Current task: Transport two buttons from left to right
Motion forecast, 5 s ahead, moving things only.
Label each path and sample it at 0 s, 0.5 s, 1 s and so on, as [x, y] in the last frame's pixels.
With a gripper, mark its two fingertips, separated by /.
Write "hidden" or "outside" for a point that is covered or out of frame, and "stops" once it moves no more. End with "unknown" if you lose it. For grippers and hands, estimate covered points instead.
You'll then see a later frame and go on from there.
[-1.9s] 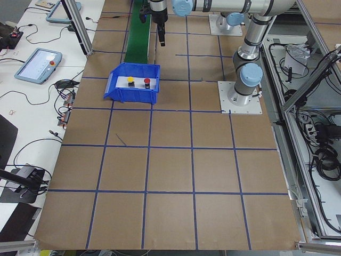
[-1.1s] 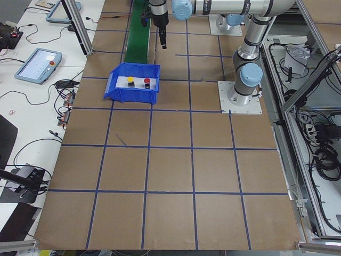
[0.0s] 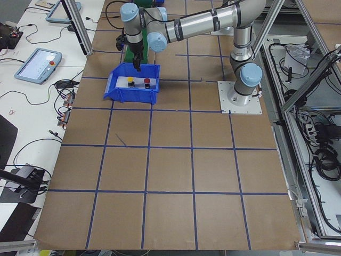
red push button: [147, 83] [147, 83] [147, 83] [147, 83] [146, 83] [142, 77] [137, 67] [134, 55] stops
robot's left gripper: [140, 71]/[142, 60] [139, 81]/[141, 70] [144, 85]/[145, 74] [146, 86]/[147, 76] [146, 85]/[146, 80] [141, 80]/[142, 75] [135, 66]/[136, 61] [135, 52]/[135, 47] [133, 55]/[133, 50] [133, 57]/[133, 52] [131, 56]/[133, 46]

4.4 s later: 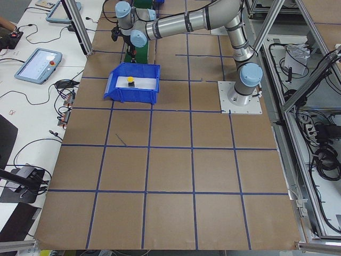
red push button: [133, 58] [133, 56] [134, 55] [134, 54] hidden hidden hidden [134, 47] [135, 46] stops
yellow push button: [131, 82] [131, 82] [131, 82] [131, 82] [131, 82] [131, 82] [131, 79] [131, 72] [132, 58] [133, 51] [133, 54]
robot's left gripper: [132, 57]/[133, 52] [132, 57]/[134, 47] [128, 60]/[130, 50] [125, 78]/[126, 67] [130, 86]/[129, 75] [131, 87]/[130, 77] [129, 83]/[129, 78] [131, 74]/[131, 69] [134, 56]/[134, 52] [132, 52]/[132, 48] [133, 57]/[133, 52]

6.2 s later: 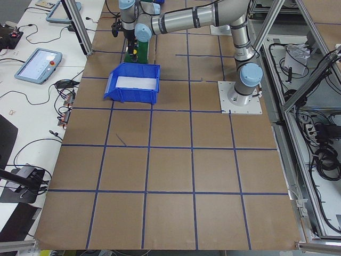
red push button: [135, 41] [135, 39] [135, 38] [136, 37] [136, 36] [136, 34] [136, 33] [136, 32] [136, 31] stops
yellow push button: [134, 55] [134, 54] [134, 52] [134, 51] [134, 50] [134, 49] [135, 47] [135, 46] [135, 45] stops
robot's left gripper: [132, 56]/[132, 46] [144, 45]/[143, 35] [159, 42]/[157, 31] [158, 46]/[157, 36] [158, 47]/[158, 37] stops

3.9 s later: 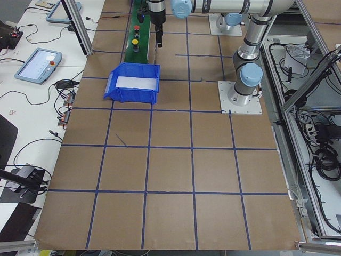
red push button: [136, 31] [137, 30] [137, 29] [137, 28] [137, 26] [137, 25] [137, 25] [137, 24] [137, 22] stops
yellow push button: [135, 45] [135, 44] [135, 43] [135, 42] [136, 40] [136, 39] [136, 38] [136, 36] [136, 36] stops
robot's right gripper: outside outside outside outside outside outside outside [158, 1]/outside outside outside outside

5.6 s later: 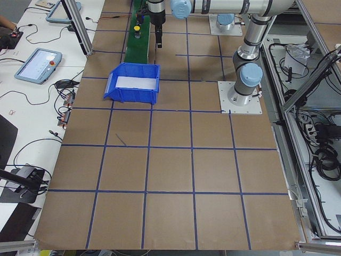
red push button: [138, 19] [138, 17] [138, 16] [138, 15] [138, 14] [139, 13] [139, 11] [139, 10] [139, 10] stops
yellow push button: [137, 32] [137, 31] [137, 29] [137, 28] [137, 27] [138, 26] [138, 25] [138, 24] [138, 22] stops
robot's right gripper: outside outside outside [147, 1]/[136, 1] [145, 2]/[134, 1] [145, 4]/[134, 4] [146, 6]/[135, 6] stops

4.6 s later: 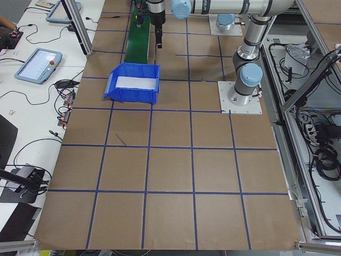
yellow push button: [139, 21] [139, 20] [139, 19] [139, 17] [139, 16] [139, 15] [139, 14] [139, 13] [139, 12] stops
robot's right gripper: [146, 7]/[135, 6] [146, 7]/[135, 7] [146, 8]/[135, 7] [145, 8]/[135, 7] [145, 8]/[136, 8] [142, 7]/[138, 6] outside outside outside outside outside

